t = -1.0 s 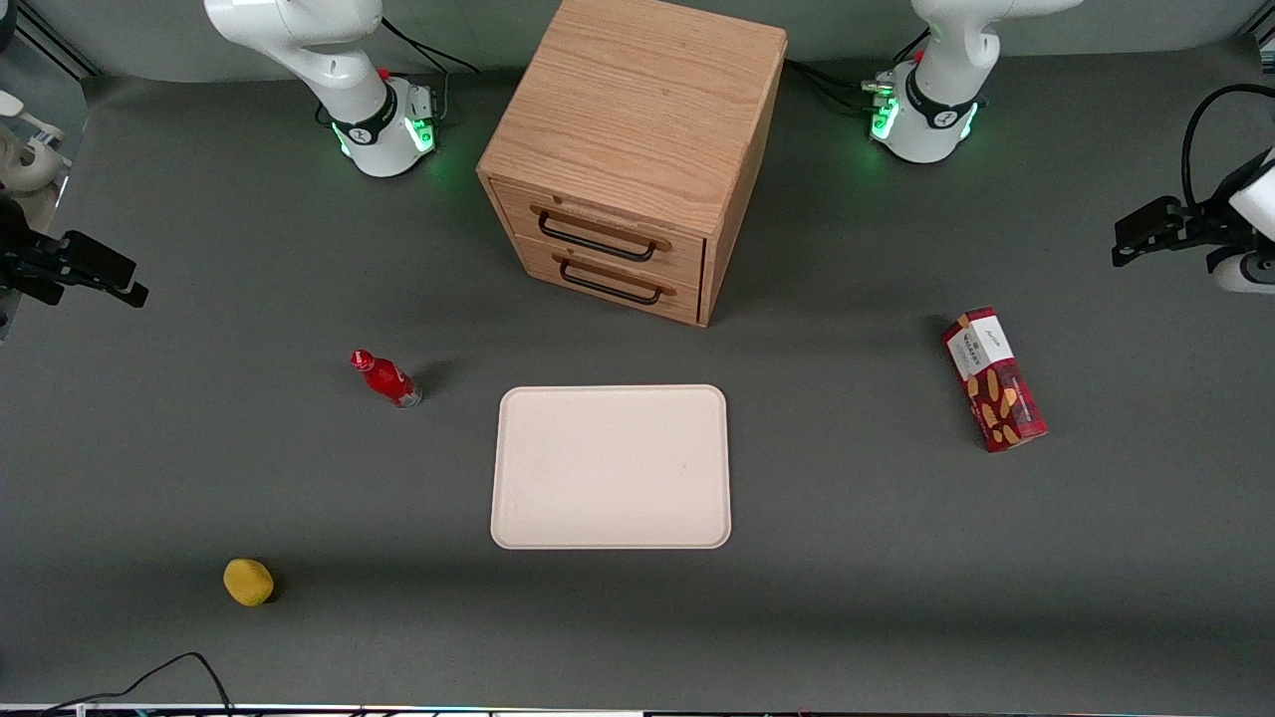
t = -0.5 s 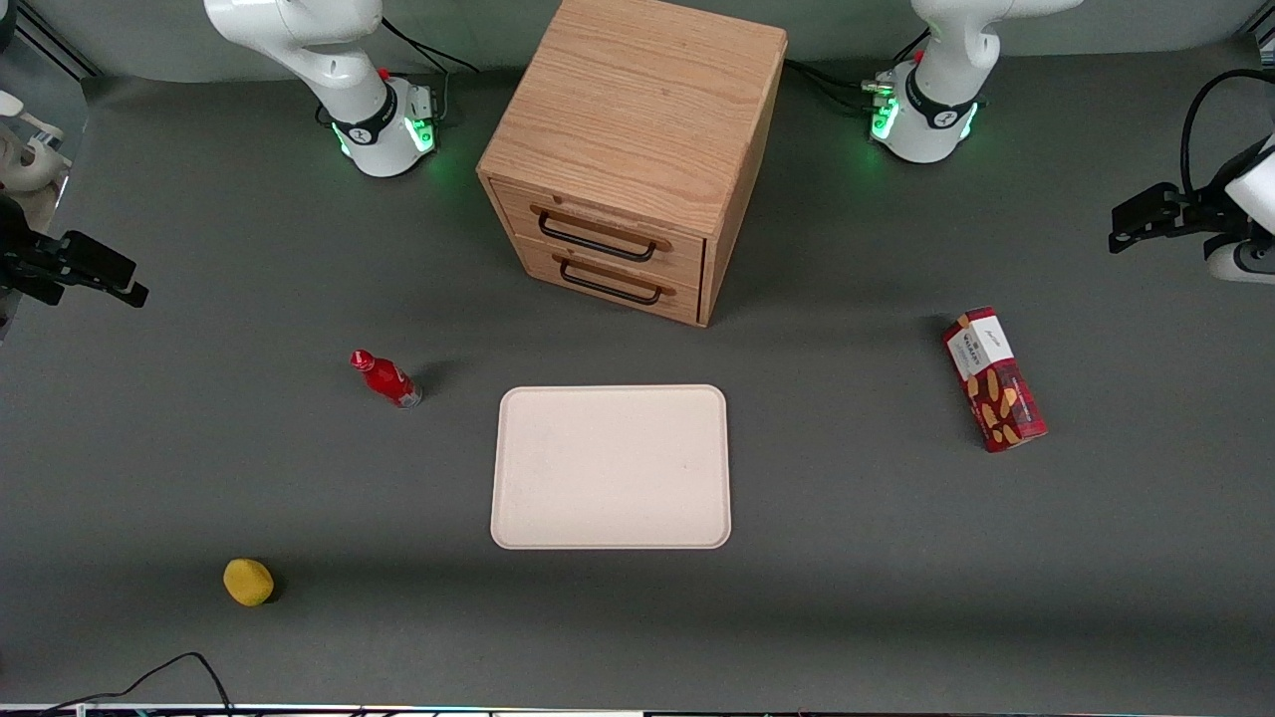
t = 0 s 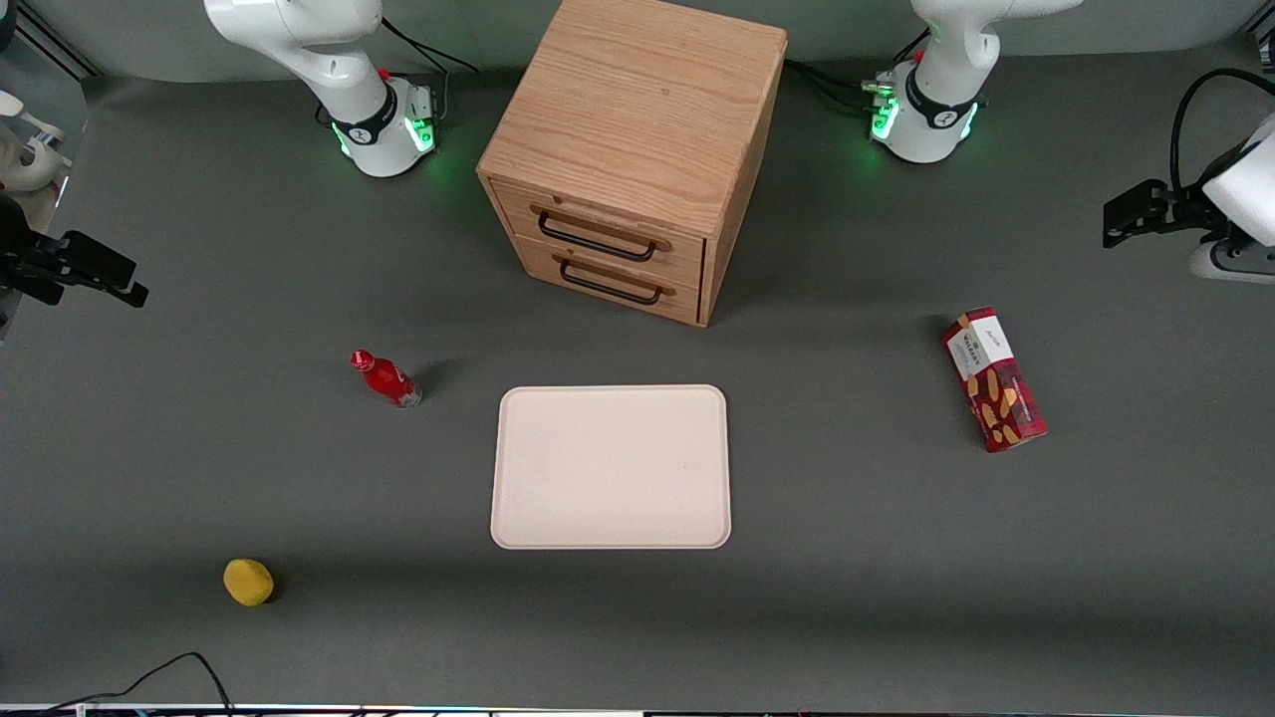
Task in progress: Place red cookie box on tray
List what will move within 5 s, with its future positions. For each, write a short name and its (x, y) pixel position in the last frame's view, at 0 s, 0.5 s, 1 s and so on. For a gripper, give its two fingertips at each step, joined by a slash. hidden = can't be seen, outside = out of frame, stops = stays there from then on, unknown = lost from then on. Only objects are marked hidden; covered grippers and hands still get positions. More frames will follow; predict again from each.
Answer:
red cookie box: (994, 380) (994, 380) (994, 380) (994, 380) (994, 380) (994, 380) (992, 380) (1018, 337) (1074, 263) (907, 290) (769, 336)
gripper: (1110, 240)/(1200, 247) (1086, 264)/(1169, 267) (1036, 311)/(1107, 306) (1004, 345)/(1065, 334) (986, 376)/(1040, 364) (981, 387)/(1030, 373) (992, 386)/(1010, 381) (1022, 344)/(1035, 341) (1080, 269)/(1098, 266) (924, 288)/(940, 283) (716, 362)/(731, 357)

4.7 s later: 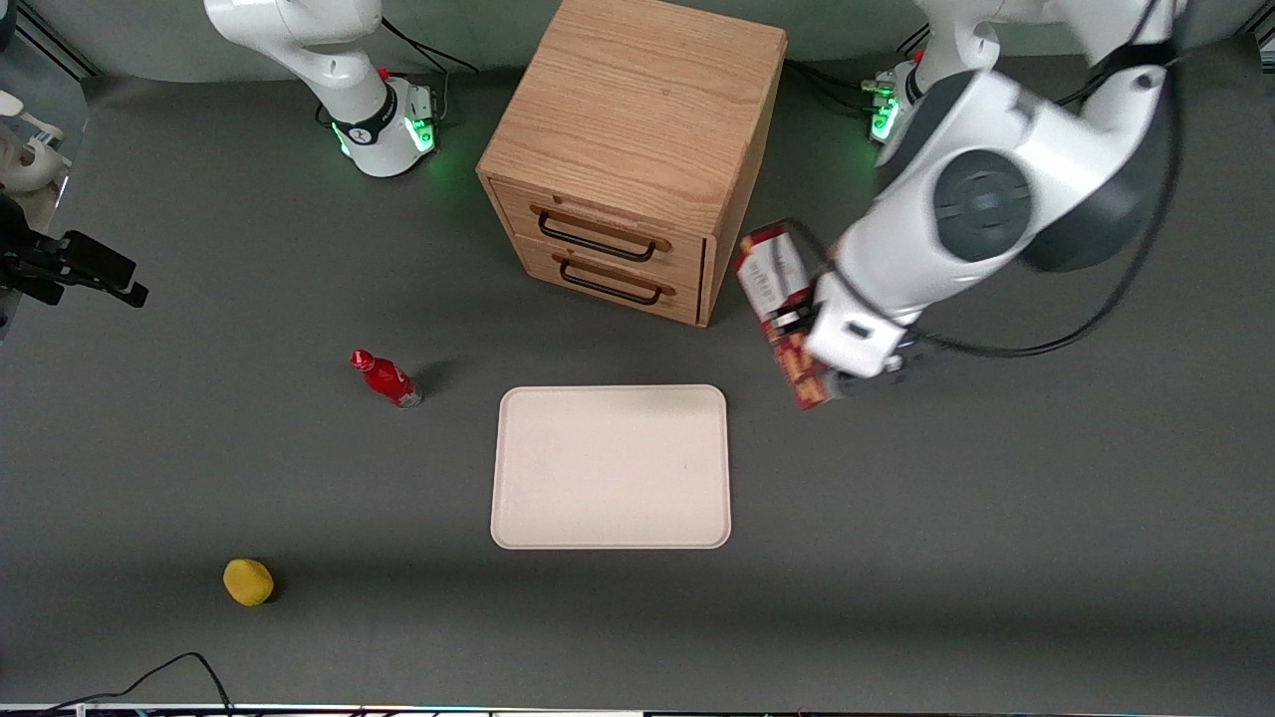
red cookie box: (789, 315) (749, 357) (710, 399) (679, 434) (680, 440) stops
gripper: (797, 325)/(812, 320) (683, 381)/(698, 376) (680, 434)/(692, 429) (669, 429)/(682, 427) (673, 440)/(685, 438) (672, 451)/(692, 447) (658, 453)/(705, 444) (686, 422)/(748, 414) (814, 342)/(892, 342) (996, 302)/(1079, 305) (1120, 287)/(1211, 297)

